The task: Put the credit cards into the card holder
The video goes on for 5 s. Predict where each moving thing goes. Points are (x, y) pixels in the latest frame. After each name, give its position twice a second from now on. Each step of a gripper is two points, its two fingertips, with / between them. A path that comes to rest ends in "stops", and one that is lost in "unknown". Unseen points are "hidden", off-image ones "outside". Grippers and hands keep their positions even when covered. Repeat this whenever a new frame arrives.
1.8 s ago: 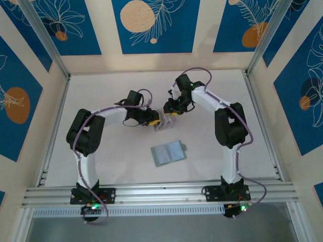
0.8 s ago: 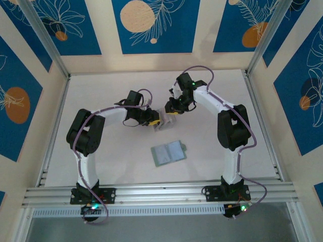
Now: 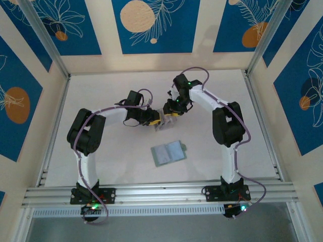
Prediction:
white credit card: (169, 115) (169, 115) (169, 115) (170, 115) (170, 115) (170, 115) (170, 114) (170, 113) (171, 112) (173, 110) (174, 108)
robot's left gripper: (158, 122)/(161, 120) (158, 122)/(161, 120) (158, 122)/(161, 120) (158, 122)/(161, 120) (158, 122)/(161, 120) (158, 122)/(161, 120) (158, 122)/(161, 120) (158, 122)/(161, 120) (158, 121)/(161, 120) (157, 121)/(159, 119) (151, 125)/(153, 123)
robot's right gripper: (165, 115)/(171, 115) (166, 114)/(170, 114) (166, 112)/(169, 112) (166, 113)/(170, 113) (167, 113)/(170, 113) (169, 113)/(170, 113) (170, 114)/(170, 114) (172, 112)/(172, 112) (173, 110)/(174, 110) (174, 109)/(175, 109) (177, 107)/(177, 107)

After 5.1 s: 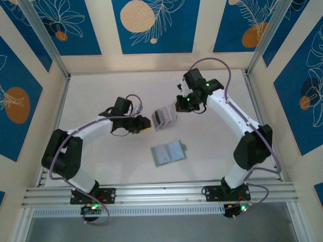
white credit card: (175, 108) (172, 126) (170, 143) (170, 150) (171, 150) (173, 149) (171, 151) (170, 153) (169, 156) stops
robot's left gripper: (149, 128)/(152, 126) (150, 145)/(153, 144) (152, 147)/(155, 146) (152, 147)/(155, 146) (152, 148)/(156, 147) (161, 152)/(164, 152) (157, 154)/(159, 154) (156, 155)/(158, 155) (154, 153)/(155, 153) stops
robot's right gripper: (177, 110)/(178, 110) (175, 148)/(175, 148) (171, 148)/(172, 148) (169, 151)/(172, 150) (172, 151)/(172, 151) (175, 149)/(175, 149) (174, 151)/(174, 151) (173, 153)/(173, 153) (171, 154)/(172, 154) stops

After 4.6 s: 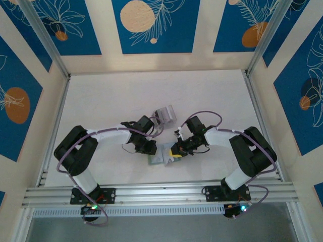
white credit card: (168, 156) (168, 157) (166, 156) (164, 155) (164, 154) (165, 153) (164, 153) (162, 152) (167, 150) (167, 153) (166, 153)
robot's right gripper: (170, 155)/(170, 155) (170, 156)/(170, 156) (168, 157)/(169, 157) (166, 153)/(166, 153) (166, 152)/(167, 152) (168, 151)/(168, 151) (167, 151)/(167, 151) (164, 151)/(164, 151) (171, 148)/(171, 149) (169, 152)/(169, 152) (168, 151)/(168, 151)

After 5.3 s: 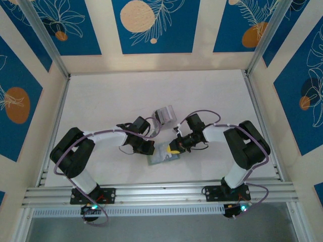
white credit card: (166, 153) (164, 153) (161, 152) (157, 153) (154, 154) (152, 154) (152, 154) (151, 155) (151, 155) (154, 154) (158, 154)
robot's left gripper: (152, 153)/(152, 153) (150, 153)/(150, 153) (150, 153)/(150, 153) (150, 154)/(150, 154) (148, 154)/(148, 154) (142, 156)/(142, 156) (141, 157)/(141, 157) (141, 158)/(141, 158) (142, 158)/(142, 158) (146, 157)/(146, 157) (148, 157)/(148, 157)
robot's right gripper: (168, 151)/(168, 151) (167, 153)/(167, 153) (164, 150)/(164, 151) (159, 152)/(159, 152) (156, 153)/(159, 154) (156, 152)/(159, 152) (157, 154)/(160, 154) (156, 154)/(159, 154) (149, 153)/(153, 153) (158, 152)/(166, 150) (172, 151)/(183, 148)

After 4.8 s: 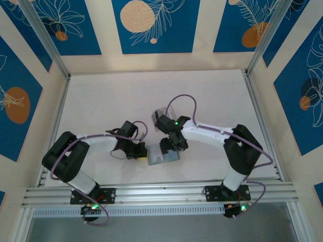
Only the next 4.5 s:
robot's left gripper: (148, 157)/(148, 157) (153, 157)/(153, 157) (157, 155)/(158, 155) (138, 156)/(140, 155) (155, 142)/(157, 142) (160, 151)/(162, 151) (159, 155)/(160, 155) (151, 154)/(153, 154) (139, 154)/(143, 153) (138, 151)/(144, 150)
robot's right gripper: (166, 151)/(179, 147) (177, 146)/(178, 146) (157, 152)/(159, 152) (155, 148)/(165, 148) (171, 156)/(175, 156) (168, 157)/(178, 157) (166, 155)/(175, 156) (176, 150)/(177, 150) (179, 153)/(182, 151) (162, 147)/(172, 144)

